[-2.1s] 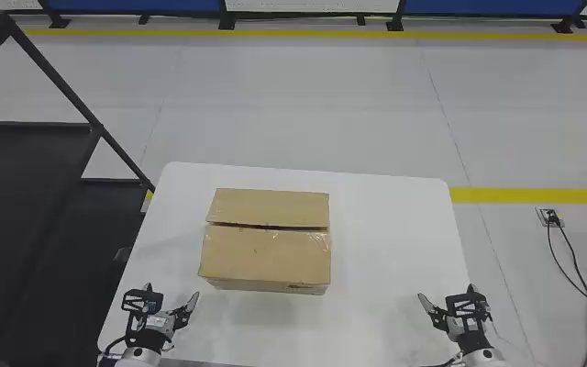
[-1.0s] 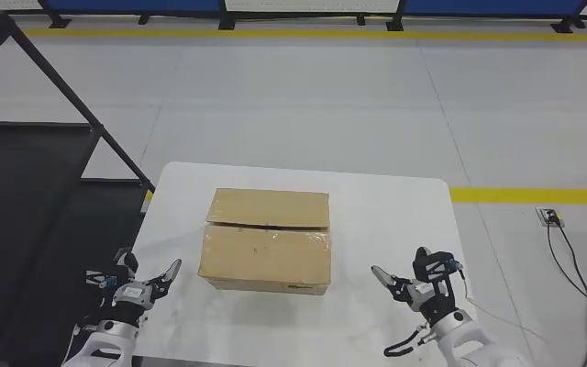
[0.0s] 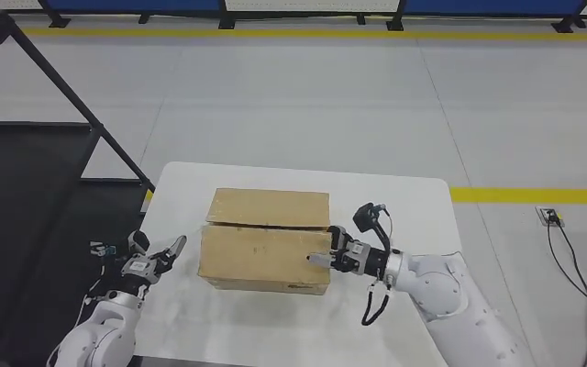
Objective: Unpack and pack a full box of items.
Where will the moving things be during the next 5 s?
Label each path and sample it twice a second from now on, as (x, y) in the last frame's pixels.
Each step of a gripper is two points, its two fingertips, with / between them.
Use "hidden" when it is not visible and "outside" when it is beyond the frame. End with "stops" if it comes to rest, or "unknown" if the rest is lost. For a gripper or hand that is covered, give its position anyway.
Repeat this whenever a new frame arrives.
cardboard box: (266, 241) (265, 248) (263, 255) (263, 257) (263, 257) (264, 254) (264, 250) (264, 243) (264, 250) (264, 246) (262, 245)
robot's left gripper: (137, 234)/(187, 238) (148, 231)/(197, 238) (176, 260)/(214, 296) (177, 266)/(215, 303) (185, 266)/(222, 304) (187, 268)/(225, 306) (190, 266)/(228, 302) (191, 269)/(230, 306) (190, 270)/(230, 306) (159, 257)/(202, 288) (129, 262)/(175, 285)
robot's right gripper: (308, 259)/(329, 232) (324, 320)/(323, 264) (323, 331)/(322, 285) (326, 289)/(324, 266) (313, 228)/(316, 241) (309, 171)/(314, 190) (306, 172)/(311, 192) (306, 136)/(313, 168) (300, 146)/(314, 179) (279, 143)/(288, 171) (240, 197)/(267, 215)

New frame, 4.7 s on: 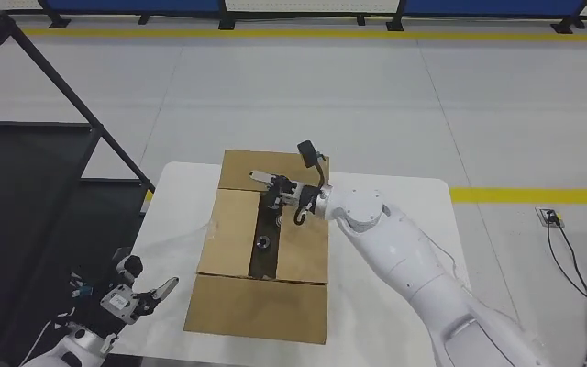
robot's left gripper: (133, 256)/(179, 281) (136, 261)/(181, 287) (151, 263)/(194, 292) (165, 251)/(213, 276) (162, 243)/(212, 262) (129, 256)/(183, 256) (154, 252)/(206, 260) (151, 255)/(203, 265) (167, 260)/(218, 286) (167, 246)/(219, 261) (129, 257)/(185, 257)
robot's right gripper: (253, 172)/(269, 195) (238, 201)/(266, 222) (234, 186)/(250, 217) (224, 170)/(233, 203) (221, 170)/(231, 201) (252, 159)/(266, 185) (236, 194)/(263, 209) (227, 204)/(253, 222) (219, 188)/(237, 210) (202, 194)/(218, 211) (221, 181)/(231, 197)

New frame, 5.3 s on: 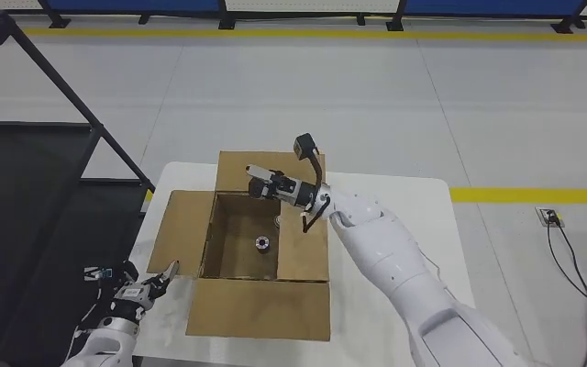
robot's left gripper: (126, 265)/(179, 262) (123, 268)/(175, 263) (99, 264)/(157, 260) (178, 243)/(225, 263) (209, 234)/(250, 249) (248, 248)/(277, 248) (275, 249)/(303, 242) (292, 232)/(318, 228) (328, 223)/(358, 220) (347, 229)/(383, 225) (349, 233)/(389, 230)
robot's right gripper: (249, 168)/(251, 184) (278, 163)/(273, 178) (288, 165)/(283, 177) (330, 188)/(323, 191) (344, 189)/(341, 195) (373, 199)/(368, 197) (417, 200)/(405, 200) (440, 189)/(421, 190) (500, 179)/(467, 179) (511, 174)/(475, 176) (511, 169)/(475, 173)

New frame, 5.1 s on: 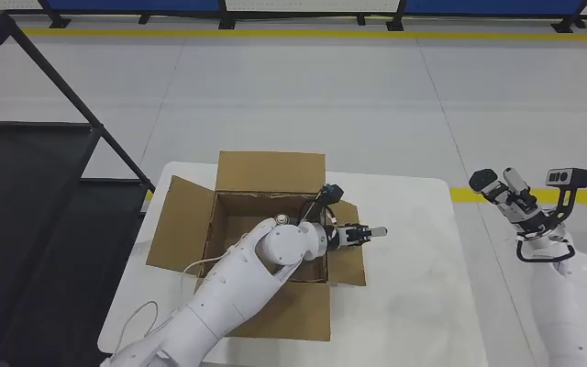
small white bottle: hidden hidden (283, 250) (283, 250) (283, 250) (283, 250) (286, 240) (291, 216) (297, 192) (340, 202) (383, 212)
robot's left gripper: (349, 234)/(388, 230) (343, 200)/(376, 201) (221, 202)/(232, 204) (184, 219)/(186, 218) (124, 226)/(101, 208) (119, 228)/(94, 210) stops
robot's right gripper: (512, 170)/(476, 173) (501, 163)/(467, 160) (395, 175)/(391, 158) (376, 184)/(376, 165) (291, 258)/(311, 214) (267, 263)/(294, 224) (269, 260)/(294, 230) (272, 241)/(278, 233) (293, 187)/(302, 180) (398, 180)/(409, 178) (421, 210)/(431, 211)

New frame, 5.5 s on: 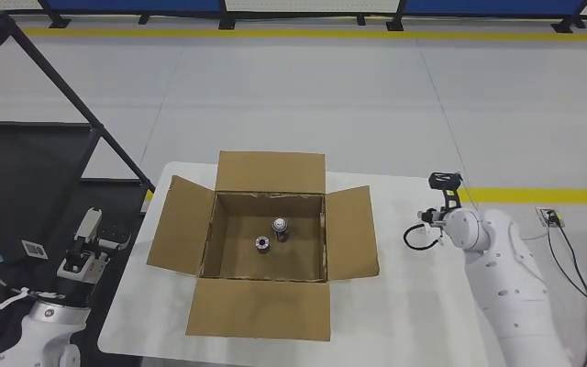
dark spray can: (281, 230) (281, 230) (281, 230) (281, 230) (280, 229) (275, 225) (292, 226) (343, 233) (395, 240) (423, 248) (436, 255)
robot's right gripper: (416, 213)/(443, 215) (397, 181)/(451, 179) (284, 232)/(320, 190) (263, 244)/(298, 211) (261, 238)/(297, 211) (270, 231)/(281, 223) (256, 220)/(265, 211) (287, 196)/(299, 186) (407, 213)/(422, 212) (420, 251)/(433, 253) (423, 251)/(437, 253)

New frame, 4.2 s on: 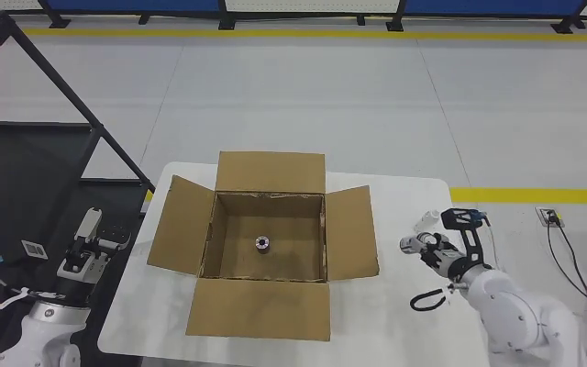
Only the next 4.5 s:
dark spray can: (415, 243) (428, 251) (438, 257) (438, 257) hidden (438, 257) stops
small solder wire spool: (262, 245) (262, 245) (262, 245) (262, 245) (262, 245) hidden hidden (262, 245) (262, 245) (251, 233)
robot's left gripper: (119, 228)/(94, 210) (119, 228)/(94, 210) (119, 228)/(94, 210) (119, 228)/(94, 210) (119, 228)/(94, 210) (118, 241)/(101, 224) (123, 243)/(108, 227) (122, 244)/(107, 229) stops
robot's right gripper: (413, 239)/(427, 240) (423, 251)/(437, 254) (416, 248)/(444, 253) (394, 218)/(450, 212) (273, 241)/(309, 198) (248, 261)/(280, 224) (238, 256)/(273, 224) (242, 261)/(279, 229) (250, 255)/(273, 237) (248, 239)/(254, 233)

